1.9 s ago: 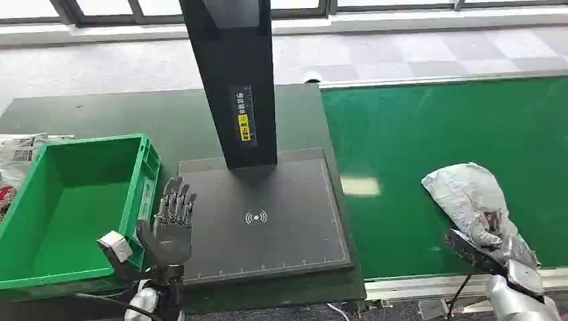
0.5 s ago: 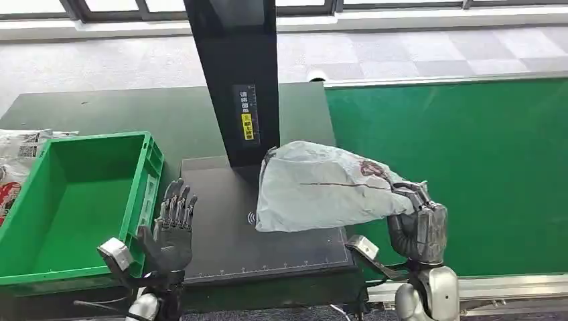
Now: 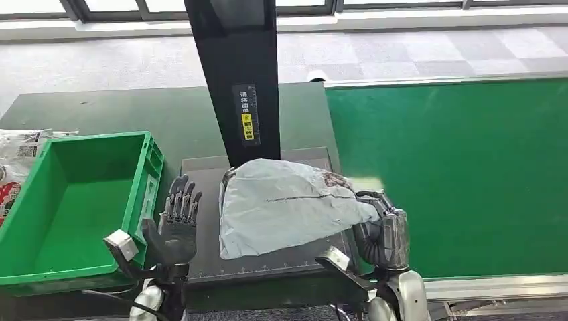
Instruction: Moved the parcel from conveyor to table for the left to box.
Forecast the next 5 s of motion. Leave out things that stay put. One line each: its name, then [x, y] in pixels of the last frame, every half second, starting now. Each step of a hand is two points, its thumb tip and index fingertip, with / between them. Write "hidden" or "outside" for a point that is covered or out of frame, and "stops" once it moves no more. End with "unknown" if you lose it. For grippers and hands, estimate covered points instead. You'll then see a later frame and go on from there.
grey mailer bag with dark red print: [288, 207] [280, 215] [280, 220] [279, 221] [275, 221] [259, 221] [254, 222] [250, 222] stops
grey mailer bag with red logo and round mark: hidden hidden hidden [566, 171] [565, 173] [562, 176] [560, 180] [558, 184] [556, 188] [554, 191] [552, 195]
left robot hand: [146, 221]/[177, 178] [153, 216]/[182, 176] [153, 216]/[182, 176] [153, 216]/[182, 176] [149, 217]/[176, 175] [134, 220]/[151, 166] [127, 222]/[145, 165] [120, 225]/[140, 163] [115, 227]/[136, 162] [115, 227]/[136, 162] [208, 229]/[176, 163]
right robot hand: [359, 218]/[357, 195] [349, 221]/[346, 198] [346, 223]/[343, 200] [345, 223]/[343, 200] [337, 220]/[338, 191] [303, 209]/[320, 154] [298, 210]/[317, 152] [293, 211]/[315, 150] [288, 212]/[312, 149] [288, 212]/[312, 149] [330, 245]/[382, 165]

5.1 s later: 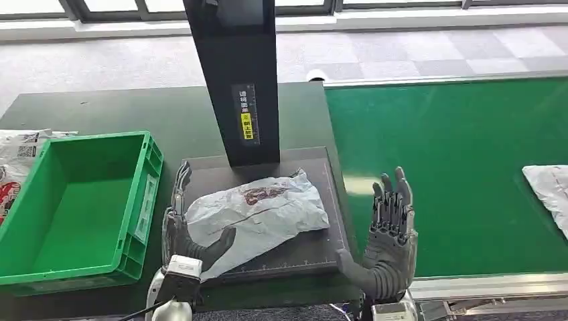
grey mailer bag with dark red print: [250, 220] [250, 220] [249, 219] [248, 219] [244, 215] [225, 198] [225, 198] [225, 198] [225, 198] [226, 198] [231, 198]
grey mailer bag with red logo and round mark: [552, 196] [550, 200] [548, 205] [546, 210] [544, 215] [542, 220] [538, 223] [534, 225] [529, 226] [525, 227] [521, 228]
left robot hand: [232, 230]/[186, 163] [239, 226]/[189, 165] [256, 230]/[242, 181] [270, 231]/[285, 194] [265, 221]/[277, 190] [249, 205]/[251, 186] [252, 209]/[252, 192] [251, 212]/[245, 180] [246, 212]/[231, 162] [246, 208]/[233, 164] [254, 213]/[246, 175]
right robot hand: [341, 254]/[399, 168] [351, 259]/[414, 168] [346, 260]/[405, 163] [341, 259]/[396, 157] [337, 249]/[390, 144] [330, 241]/[387, 135] [331, 237]/[389, 130] [333, 235]/[393, 129] [334, 233]/[396, 128] [334, 228]/[395, 126] [333, 221]/[391, 122]

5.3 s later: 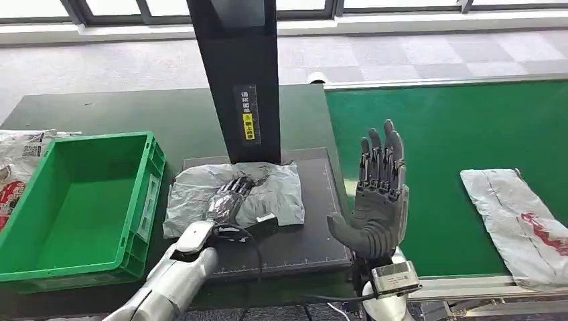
grey mailer bag with dark red print: [234, 198] [223, 198] [217, 197] [112, 153] [30, 122] [56, 146] [78, 158] [99, 162] [127, 165] [133, 166] [133, 166]
grey mailer bag with red logo and round mark: [518, 228] [513, 228] [508, 228] [502, 227] [496, 227] [490, 228] [485, 228] [479, 228] [472, 229] [465, 229] [458, 228]
wide white padded parcel: hidden hidden hidden hidden hidden hidden hidden hidden [564, 172] [563, 178] [561, 185]
left robot hand: [258, 215]/[254, 182] [253, 197]/[236, 178] [248, 190]/[232, 175] [122, 158]/[105, 141] [22, 136]/[5, 114] [47, 149]/[26, 131] [70, 148]/[51, 142] [64, 153]/[43, 144] [45, 166]/[17, 148] [71, 197]/[73, 154] [91, 211]/[110, 157]
right robot hand: [332, 217]/[389, 121] [328, 217]/[384, 118] [319, 217]/[374, 111] [333, 221]/[391, 123] [343, 226]/[404, 134] [338, 236]/[393, 140] [334, 245]/[387, 148] [330, 250]/[383, 154] [326, 254]/[379, 157] [363, 225]/[417, 164] [402, 227]/[451, 169]

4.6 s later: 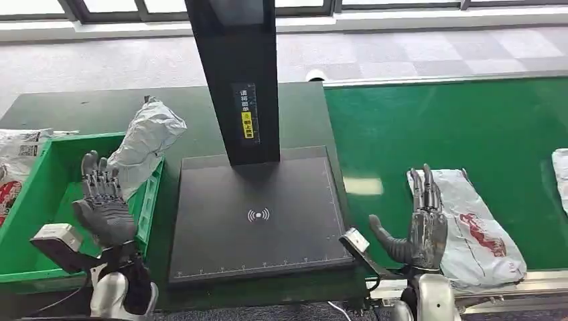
grey mailer bag with red logo and round mark: [464, 229] [457, 228] [450, 227] [444, 227] [434, 225] [426, 227] [423, 214] [413, 185] [367, 161] [324, 156] [274, 171]
wide white padded parcel: [563, 179] [561, 186] [559, 191] [558, 196] [556, 200] [554, 202] [551, 203] [548, 204] [545, 205] [542, 206] [538, 207]
left robot hand: [78, 204]/[88, 155] [94, 213]/[115, 158] [106, 210]/[127, 157] [122, 206]/[144, 157] [136, 202]/[157, 156] [146, 200]/[165, 156] [150, 202]/[167, 157] [148, 204]/[166, 157] [154, 199]/[172, 152] [160, 194]/[179, 148] [160, 194]/[180, 147]
right robot hand: [373, 217]/[427, 165] [409, 230]/[457, 170] [416, 241]/[452, 195] [410, 253]/[435, 215] [408, 252]/[426, 225] [407, 249]/[423, 233] [410, 233]/[423, 223] [402, 217]/[412, 205] [364, 203]/[371, 188] [328, 198]/[333, 182] [288, 206]/[291, 189]

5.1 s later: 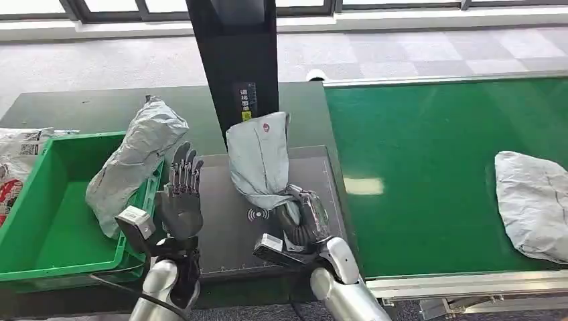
grey mailer bag with red logo and round mark: [264, 174] [252, 175] [248, 176] [249, 197] [250, 206] [251, 208] [253, 211] [265, 210] [270, 213] stops
wide white padded parcel: [537, 207] [532, 208] [527, 209] [522, 210] [517, 210] [511, 211] [506, 211] [501, 212] [494, 213] [488, 213] [481, 212]
left robot hand: [160, 194]/[180, 147] [157, 196]/[177, 148] [154, 197]/[174, 147] [129, 199]/[145, 145] [151, 211]/[161, 155] [203, 229]/[208, 173] [256, 247]/[254, 191] [285, 252]/[289, 217] [292, 255]/[299, 225] stops
right robot hand: [280, 207]/[283, 191] [269, 207]/[272, 189] [260, 209]/[269, 172] [261, 218]/[282, 162] [269, 230]/[298, 160] [280, 245]/[316, 165] [291, 260]/[334, 169] [295, 260]/[342, 165] stops

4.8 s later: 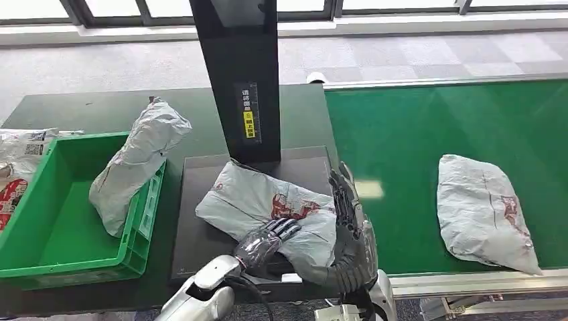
grey mailer bag with red logo and round mark: [271, 214] [267, 214] [263, 214] [259, 214] [257, 213] [257, 213] [234, 199] [136, 143] [95, 138] [67, 142] [57, 161]
wide white padded parcel: [484, 213] [476, 211] [469, 209] [462, 208] [455, 208] [449, 209] [441, 209] [433, 210] [426, 210] [419, 210] [413, 211]
left robot hand: [293, 255]/[300, 226] [285, 248]/[292, 219] [277, 240]/[285, 212] [269, 233]/[277, 206] [264, 230]/[272, 201] [264, 230]/[270, 200] [237, 222]/[236, 188] [123, 188]/[91, 136] [91, 180]/[47, 135] [65, 178]/[21, 140] [47, 185]/[20, 154]
right robot hand: [297, 262]/[343, 163] [292, 260]/[336, 163] [287, 259]/[329, 163] [283, 257]/[324, 162] [284, 254]/[326, 159] [284, 254]/[326, 159] [282, 257]/[325, 162] [276, 272]/[321, 173] stops

